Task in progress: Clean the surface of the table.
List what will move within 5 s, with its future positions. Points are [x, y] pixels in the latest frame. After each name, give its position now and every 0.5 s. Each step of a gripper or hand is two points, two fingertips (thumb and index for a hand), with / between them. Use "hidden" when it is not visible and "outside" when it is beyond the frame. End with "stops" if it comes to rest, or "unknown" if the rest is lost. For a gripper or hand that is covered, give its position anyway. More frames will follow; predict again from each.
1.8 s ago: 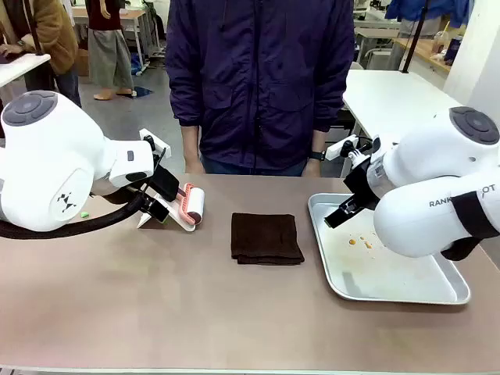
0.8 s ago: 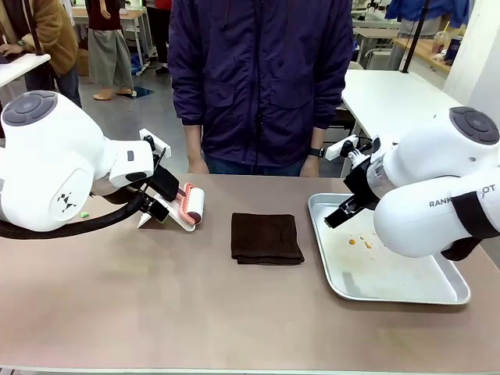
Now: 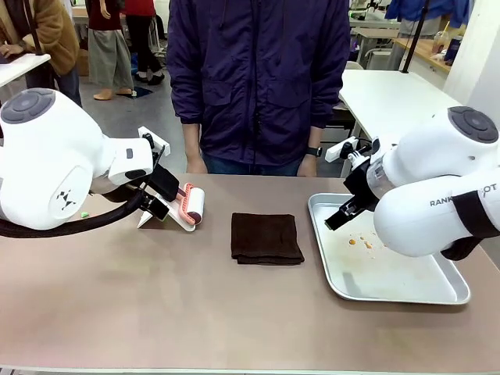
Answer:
robot's left gripper: [163, 218]/[135, 201] [146, 221]/[114, 214] [93, 162]/[75, 179] outside outside outside outside [20, 137]/[19, 164] [135, 154]/[117, 163] [154, 179]/[131, 184] [153, 175]/[129, 183]
robot's right gripper: [353, 206]/[328, 224] [374, 214]/[343, 221] [412, 205]/[392, 185] [474, 202]/[475, 166] outside outside outside [475, 187]/[466, 157] [372, 185]/[346, 172] [309, 224]/[279, 212] [304, 223]/[274, 209]

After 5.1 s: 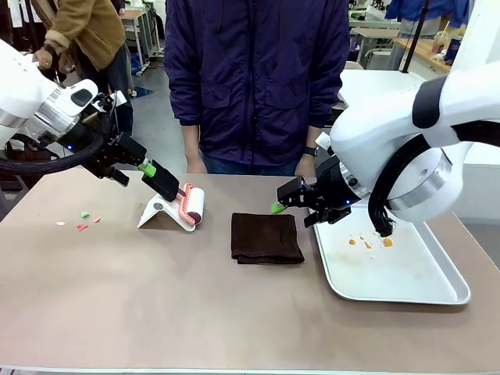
pink lint roller with black handle: [177, 195] [177, 195] [177, 195] [177, 195] [177, 195] [177, 195] [177, 195] [177, 195] [177, 195] [177, 188] [178, 181]
robot's left gripper: [154, 175]/[130, 183] [154, 178]/[130, 188] [166, 176]/[140, 189] [172, 175]/[147, 190] [171, 175]/[146, 190] [168, 175]/[143, 190] [166, 176]/[141, 191] [167, 178]/[152, 189] [168, 179]/[156, 188] [166, 182]/[161, 185] [166, 179]/[161, 182]
robot's right gripper: [304, 224]/[274, 210] [301, 225]/[270, 217] [297, 234]/[265, 230] [303, 230]/[269, 225] [296, 234]/[263, 228] [298, 236]/[265, 231] [300, 237]/[267, 232] [287, 239]/[277, 238] [278, 236]/[278, 236] stops

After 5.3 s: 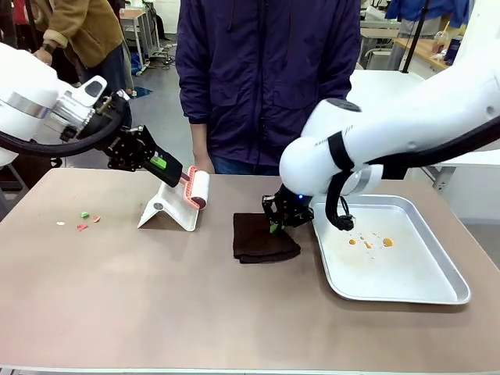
pink lint roller with black handle: [179, 177] [156, 174] [77, 158] [4, 183] [1, 180] stops
dark brown cloth: [264, 237] [262, 203] [323, 231] [409, 212] [449, 220] [446, 219] [447, 220] [447, 220] [447, 220] [444, 222] [433, 227]
hand on the right: outside outside [295, 176]/[301, 186] [296, 176]/[302, 186] [298, 177]/[303, 187] [298, 177]/[303, 187] [297, 170]/[299, 181] [312, 156]/[321, 170] [336, 150]/[363, 167] stops
robot's left gripper: [165, 169]/[161, 173] [139, 163]/[136, 169] [53, 146]/[51, 154] outside outside stops
robot's right gripper: [277, 232]/[273, 231] [260, 190]/[257, 187] [321, 211]/[320, 208] [415, 194]/[416, 190] [457, 202]/[458, 199] [456, 204]/[457, 200] [456, 204]/[457, 200] [456, 204]/[457, 200] [456, 204]/[457, 200] [456, 204]/[457, 200] [437, 209]/[437, 206]

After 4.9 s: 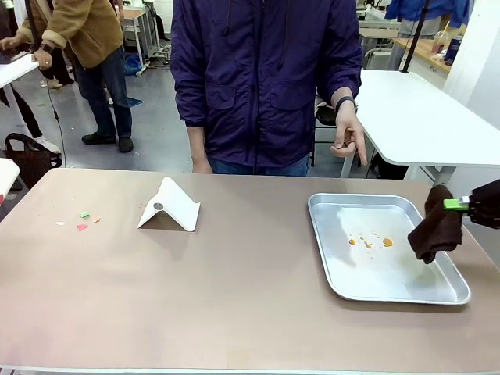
dark brown cloth: [437, 226] [416, 233] [409, 241] [398, 242] [387, 243] [372, 247] [363, 252] [374, 251] [392, 240] [409, 227] [427, 213]
hand on the left: [212, 178]/[205, 188] [211, 178]/[205, 188] [207, 180]/[201, 190] [198, 184]/[192, 194] [189, 189]/[183, 198] [182, 192]/[176, 201] [185, 186]/[179, 195] [193, 179]/[187, 189] [200, 177]/[194, 187] [206, 177]/[200, 187] [212, 177]/[206, 187]
hand on the right: [337, 148]/[365, 165] [334, 150]/[362, 167] [330, 155]/[356, 172] [315, 165]/[332, 178] [300, 175]/[309, 184] [294, 180]/[299, 188] [297, 178]/[301, 185] [302, 176]/[306, 184] [305, 177]/[310, 186] stops
robot's right gripper: [445, 208]/[445, 205] [418, 218]/[416, 217] [406, 231]/[403, 230] [389, 236]/[387, 234] [375, 240]/[372, 239] [357, 247]/[354, 246] [347, 256]/[345, 255] [361, 247]/[358, 247] [383, 238]/[380, 237] [383, 218]/[382, 215] [410, 191]/[412, 187]

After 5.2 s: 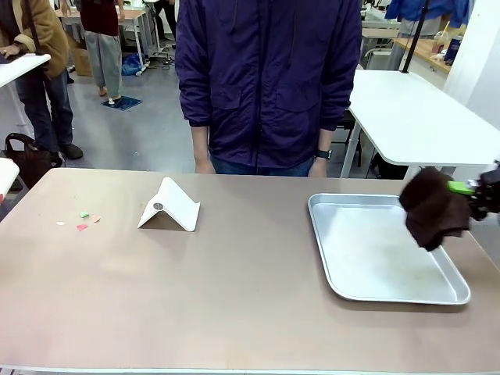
pink lint roller with black handle: [2, 179] [2, 179] [2, 179] [2, 179] [2, 179] [2, 182] [2, 188] [3, 206] [7, 220] [21, 220] [45, 218]
dark brown cloth: [434, 208] [489, 229] [498, 236] stops
robot's left gripper: outside outside outside outside outside outside outside outside outside outside [18, 217]/[14, 222]
robot's right gripper: [441, 191]/[444, 187] outside outside stops

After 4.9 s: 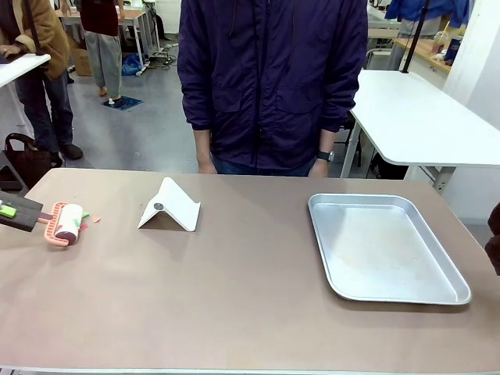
pink lint roller with black handle: [41, 219] [58, 217] [75, 214] [42, 178] [16, 159] [13, 158] [13, 158] [19, 163] [22, 165] stops
hand on the right: [309, 177]/[313, 187] [308, 177]/[313, 187] [307, 177]/[313, 187] [306, 176]/[312, 186] [303, 176]/[309, 186] stops
robot's left gripper: [11, 216]/[7, 221] [46, 225]/[42, 229] [55, 223]/[52, 229] [13, 184]/[14, 192] outside outside outside outside outside outside outside

